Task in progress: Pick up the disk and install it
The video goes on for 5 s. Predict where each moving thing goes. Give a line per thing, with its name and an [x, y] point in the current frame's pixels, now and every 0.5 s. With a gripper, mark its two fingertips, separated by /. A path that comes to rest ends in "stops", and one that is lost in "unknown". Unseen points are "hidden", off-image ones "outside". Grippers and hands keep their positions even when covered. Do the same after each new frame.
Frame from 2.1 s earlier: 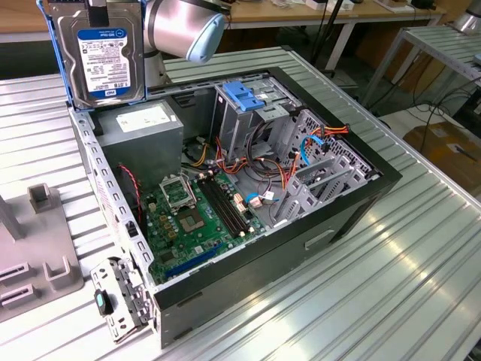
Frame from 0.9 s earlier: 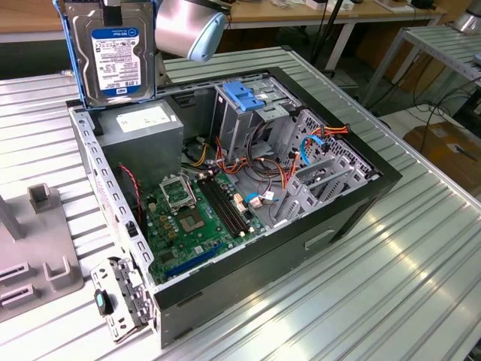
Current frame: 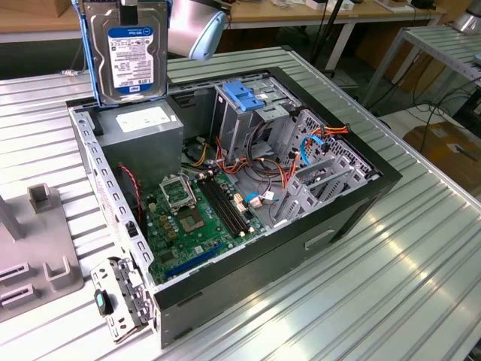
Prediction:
hard drive in blue caddy: [128, 50] [136, 50] [139, 50] [143, 50] [153, 50] [162, 49] [163, 49] [166, 48] [171, 47] [175, 47] [178, 47]
gripper: [127, 16]/[133, 25] [134, 16]/[141, 25] [139, 17]/[145, 26] [143, 17]/[150, 26] [151, 17]/[158, 26] [162, 16]/[169, 25] [162, 16]/[169, 25] [165, 16]/[172, 24] [171, 15]/[178, 24] [177, 15]/[184, 24] [180, 15]/[187, 23]

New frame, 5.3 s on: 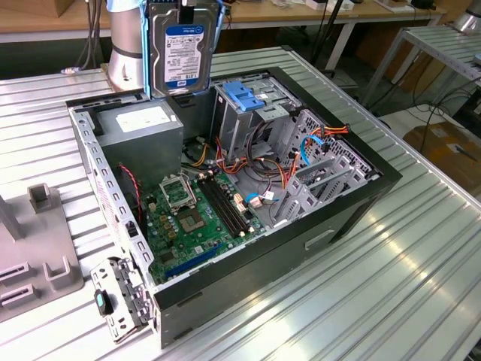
hard drive in blue caddy: [180, 47] [181, 46] [182, 46] [183, 46] [185, 46] [188, 46] [191, 46] [193, 46] [197, 45] [201, 45] [204, 45]
gripper: [180, 15]/[187, 23] [181, 15]/[188, 23] [182, 15]/[189, 23] [182, 15]/[189, 23] [185, 15]/[193, 23] [192, 14]/[199, 22] [192, 14]/[199, 22] [195, 14]/[202, 22] [199, 14]/[207, 22] [203, 14]/[211, 22] [205, 13]/[213, 21]

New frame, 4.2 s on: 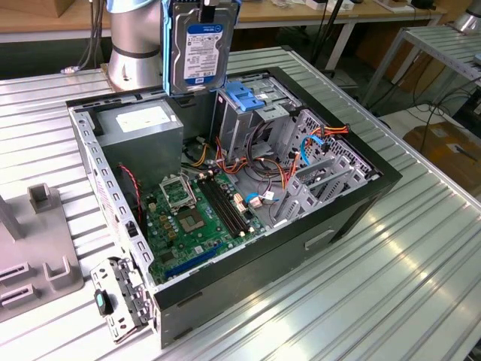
hard drive in blue caddy: [199, 45] [202, 45] [205, 45] [206, 45] [207, 45] [208, 44] [209, 44] [211, 44] [214, 44] [218, 44] [223, 43]
gripper: [201, 14]/[208, 22] [205, 14]/[212, 22] [205, 13]/[213, 21] [206, 13]/[213, 21] [206, 13]/[214, 21] [209, 13]/[217, 21] [211, 13]/[219, 21] [213, 13]/[221, 21] [214, 13]/[222, 21] [221, 13]/[228, 20] [227, 12]/[234, 20]

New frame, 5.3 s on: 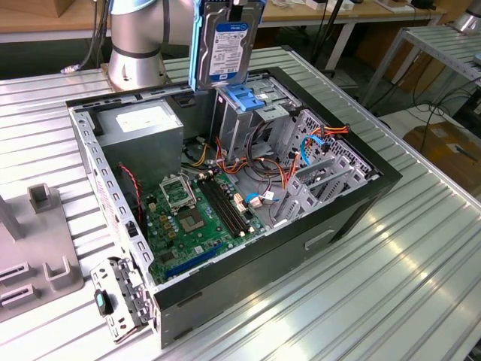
hard drive in blue caddy: [225, 43] [226, 43] [226, 44] [227, 44] [228, 44] [228, 44] [230, 44] [236, 43] [242, 43] [248, 42] [251, 42]
gripper: [227, 12]/[235, 20] [227, 12]/[235, 20] [228, 13]/[236, 21] [229, 14]/[237, 21] [229, 14]/[237, 22] [229, 14]/[237, 22] [229, 14]/[237, 22] [234, 14]/[242, 21] [242, 13]/[250, 21] [252, 12]/[261, 20] [259, 12]/[267, 19]

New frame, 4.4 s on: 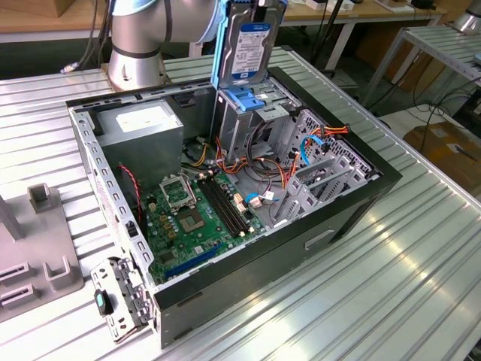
hard drive in blue caddy: [247, 42] [251, 42] [254, 42] [257, 42] [261, 43] [263, 45] [266, 46] [267, 48] stops
gripper: [251, 13]/[259, 20] [258, 12]/[266, 19] [262, 12]/[270, 19] [262, 12]/[271, 19] [265, 14]/[273, 21] [267, 16]/[276, 23] [269, 18]/[278, 25] [271, 19]/[279, 26] [272, 20]/[281, 27] stops

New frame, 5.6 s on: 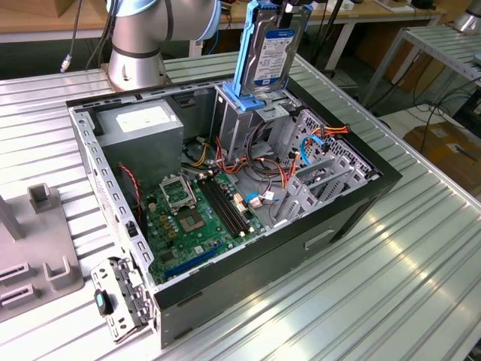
hard drive in blue caddy: [271, 47] [271, 47] [271, 47] [272, 48] [274, 50] [276, 52] [277, 53] stops
gripper: [275, 18]/[284, 26] [275, 18]/[284, 26] [275, 18]/[284, 26] [276, 19]/[285, 26] [278, 21]/[287, 28] [280, 22]/[290, 30] [282, 24]/[292, 31] stops

